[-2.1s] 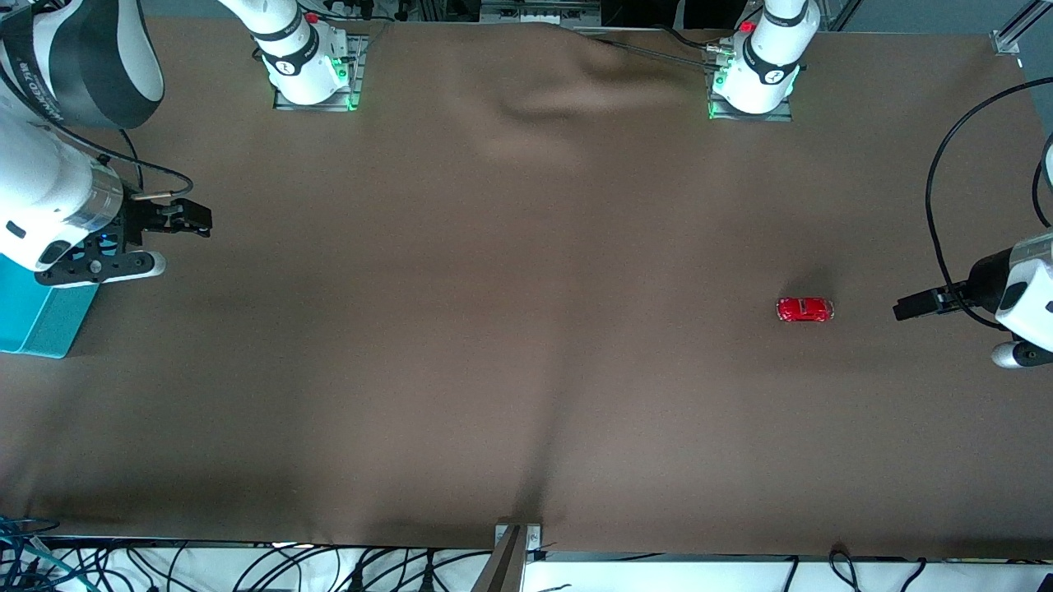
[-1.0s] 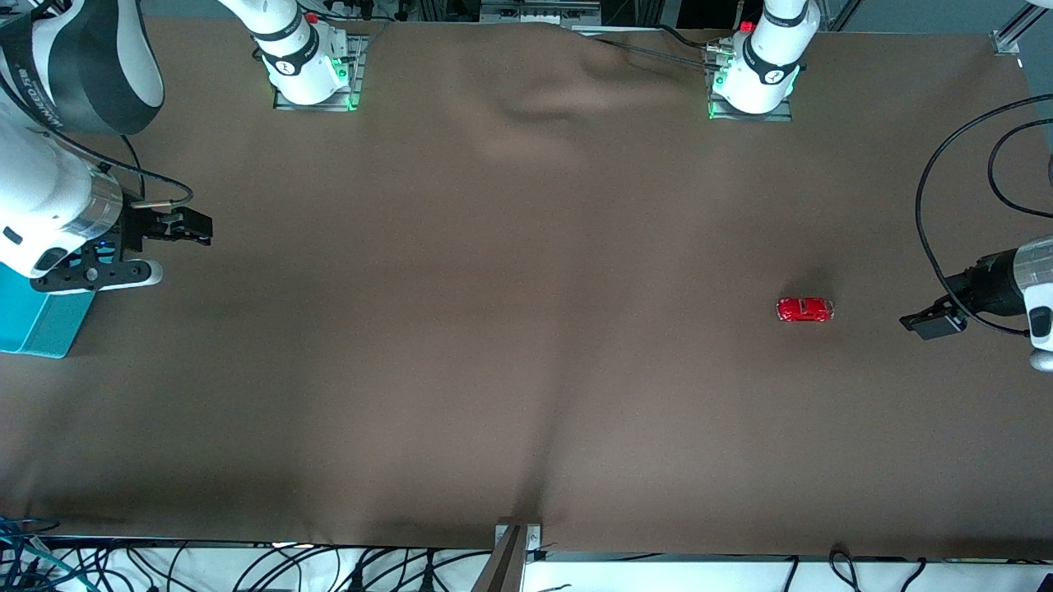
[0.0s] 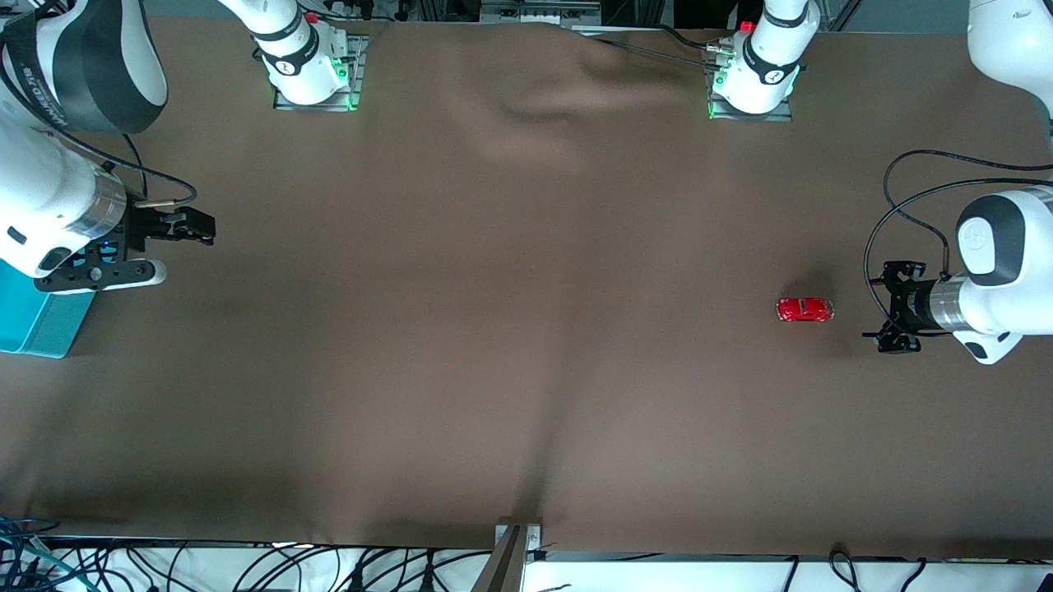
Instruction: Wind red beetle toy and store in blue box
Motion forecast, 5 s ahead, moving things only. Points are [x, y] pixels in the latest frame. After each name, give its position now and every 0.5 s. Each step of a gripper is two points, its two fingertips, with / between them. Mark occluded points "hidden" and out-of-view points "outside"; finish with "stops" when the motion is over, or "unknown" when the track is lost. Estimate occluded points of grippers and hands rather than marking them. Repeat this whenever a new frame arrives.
red beetle toy car: [805, 309] [805, 309] [805, 309] [805, 310] [788, 319] [754, 330] [743, 331] [749, 333] [773, 334] [788, 334] [801, 334]
robot's left gripper: [866, 334]/[869, 286] [839, 332]/[836, 288] [813, 335]/[810, 293] [807, 324]/[805, 299] [801, 332]/[799, 310] [751, 342]/[749, 320] [743, 344]/[740, 322] [749, 344]/[747, 323] [779, 345]/[777, 324] [791, 346]/[789, 325] [804, 346]/[802, 324]
robot's right gripper: [143, 245]/[205, 239] [150, 246]/[212, 239] [156, 249]/[218, 241] stops

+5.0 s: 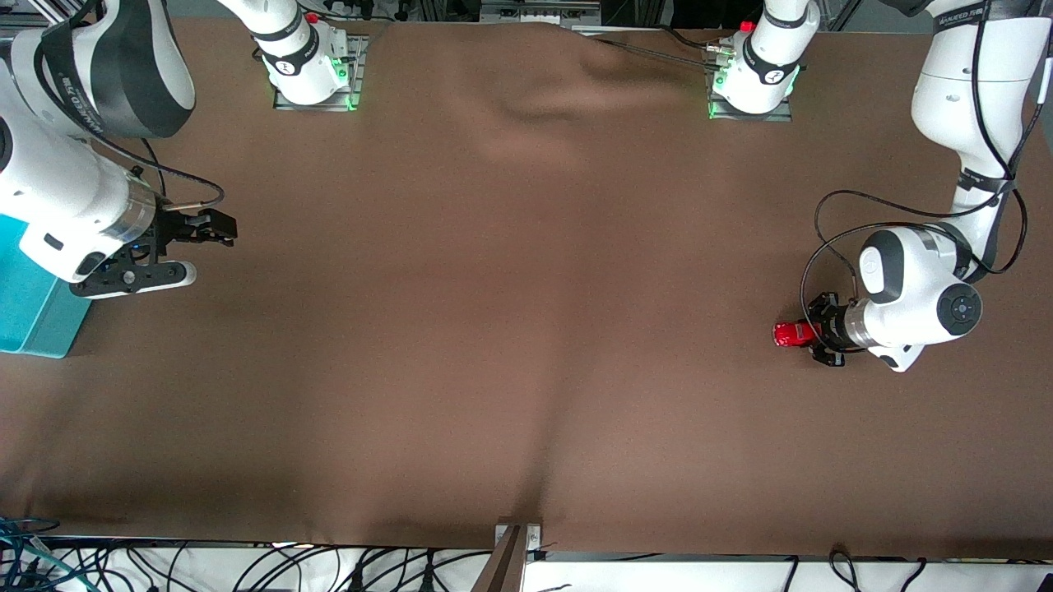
red beetle toy car: [801, 334] [803, 334] [726, 332] [549, 328] [389, 328] [299, 329] [257, 330] [248, 331] stops
robot's left gripper: [804, 346]/[802, 324] [809, 348]/[806, 323] [815, 355]/[811, 322] [819, 362]/[814, 328] [844, 375]/[846, 334] [880, 356]/[906, 314] [915, 344]/[954, 309] [947, 334]/[997, 307] [955, 319]/[1019, 307] [948, 307]/[1013, 300] [947, 307]/[1012, 300]
robot's right gripper: [164, 249]/[225, 240] [172, 248]/[233, 239] [170, 248]/[231, 239] [167, 248]/[228, 239] [167, 248]/[229, 239] [167, 248]/[229, 239] [166, 248]/[227, 239] [161, 251]/[223, 242] [146, 256]/[208, 250] [129, 260]/[189, 257] [131, 257]/[189, 258]

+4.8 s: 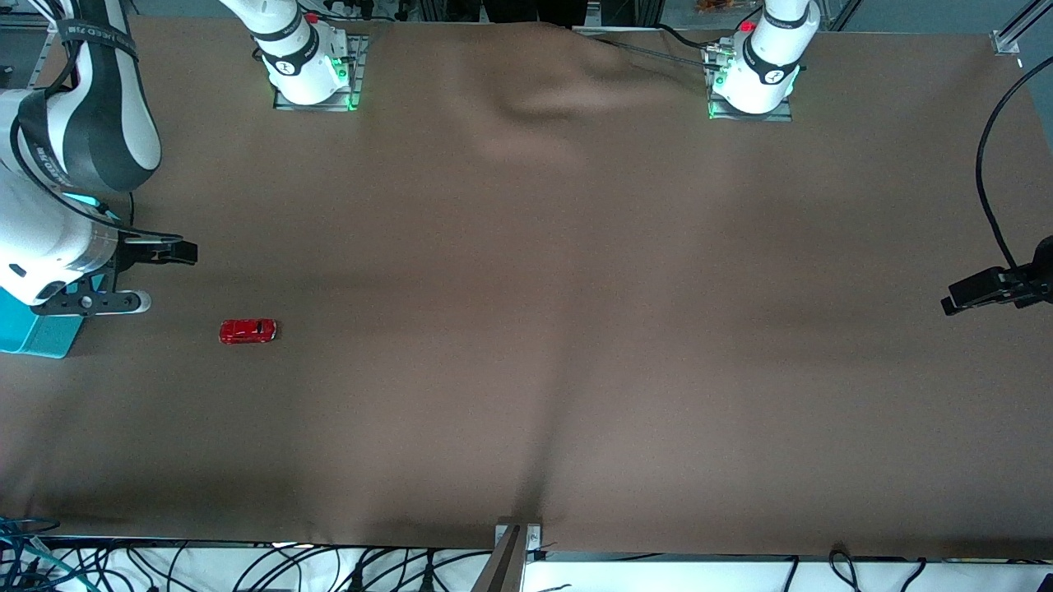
robot's right gripper: [129, 260]/[188, 258] [141, 256]/[196, 262] [158, 266]/[208, 280] [177, 280]/[217, 307] [204, 299]/[229, 335] [216, 308]/[235, 346] [233, 315]/[249, 353] [239, 319]/[254, 356] [242, 323]/[254, 352] [245, 331]/[252, 351] [245, 332]/[252, 351]

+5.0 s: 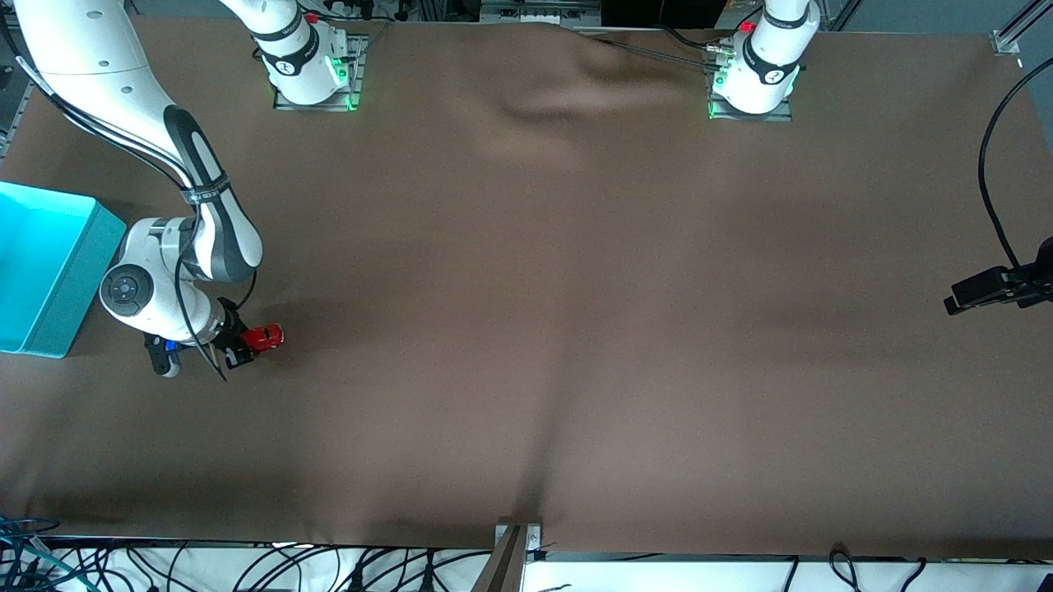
red beetle toy car: [258, 339] [257, 337] [250, 326] [230, 306] [199, 297] [148, 288] [95, 275] [43, 262] [14, 262] stops
robot's left gripper: [950, 307]/[1015, 300] [950, 307]/[1015, 300] [950, 307]/[1015, 300] [950, 307]/[1015, 300] [950, 307]/[1015, 300] [949, 307]/[1014, 300] [949, 307]/[1014, 300] [949, 307]/[1015, 300] [952, 307]/[1017, 300] [968, 308]/[1034, 300] [976, 308]/[1043, 299]
robot's right gripper: [245, 332]/[252, 351] [243, 330]/[251, 350] [233, 323]/[246, 340] [215, 305]/[235, 317] [184, 298]/[208, 305] [133, 290]/[158, 293] [82, 279]/[108, 281] [27, 263]/[54, 265] [2, 266]/[29, 267] [6, 271]/[32, 271] [13, 268]/[38, 267]

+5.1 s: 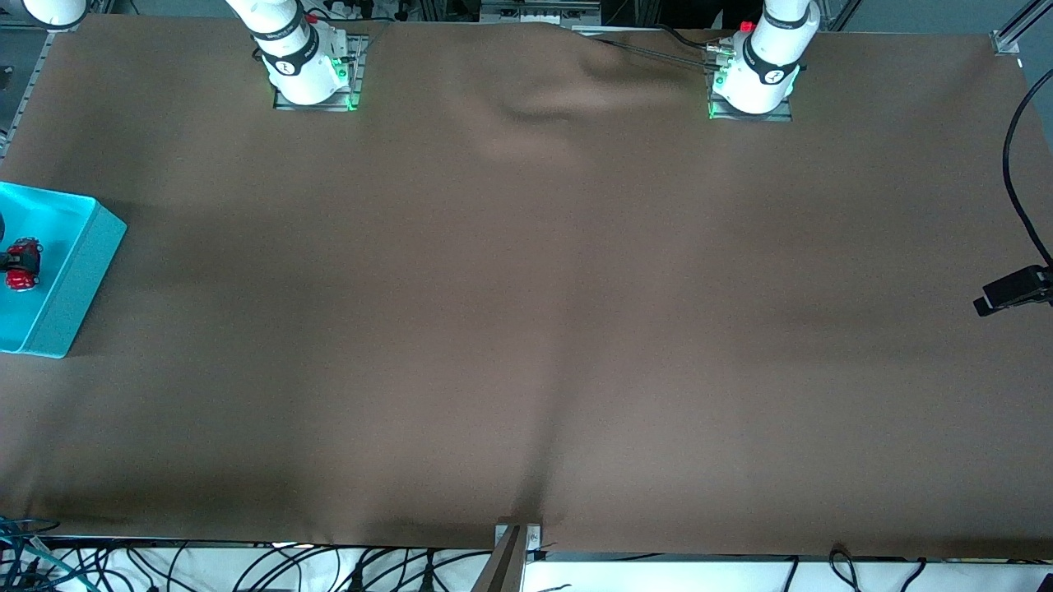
red beetle toy car: [23, 263] [18, 247] [21, 240] [28, 252] stops
robot's left gripper: [980, 308]/[1047, 299] [982, 308]/[1049, 299] [991, 307]/outside [1001, 305]/outside [1006, 305]/outside [1002, 306]/outside [996, 308]/outside [998, 307]/outside [1005, 306]/outside [1005, 306]/outside [1020, 305]/outside
robot's right gripper: [13, 266]/[37, 266] [8, 248]/[32, 246] [13, 239]/[35, 236] [15, 258]/[50, 253] outside/[31, 249] outside/[18, 237] outside/[4, 218] outside outside outside/[8, 163] outside/[44, 170]

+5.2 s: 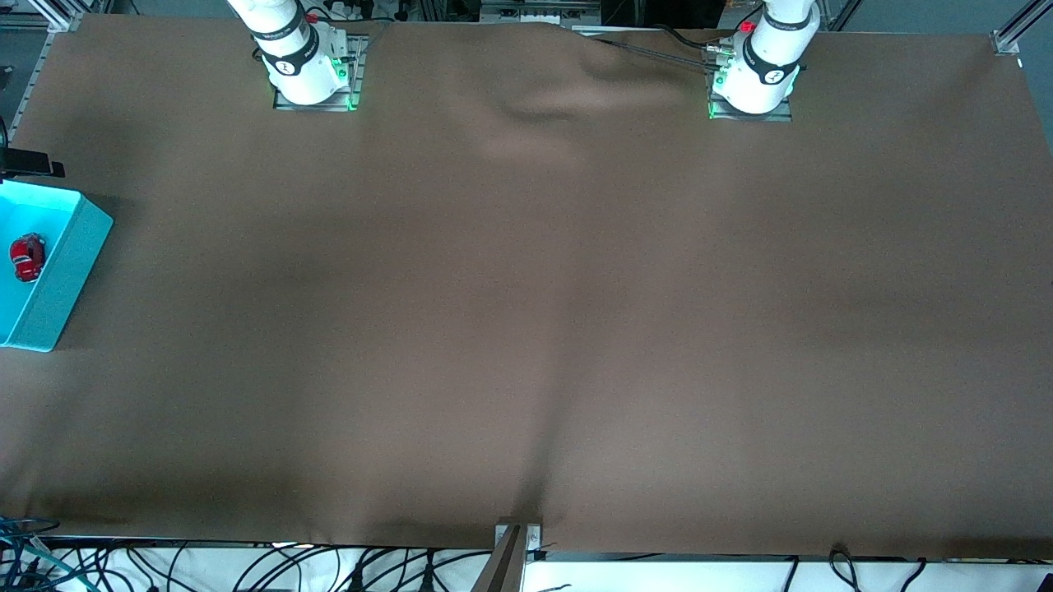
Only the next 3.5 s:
robot's right gripper: [4, 178]/[61, 172] [41, 184]/[100, 182] [103, 193]/[164, 194] [113, 192]/[174, 196] [100, 186]/[161, 189] [104, 185]/[168, 185] [84, 191]/[148, 189] [72, 218]/[138, 216]

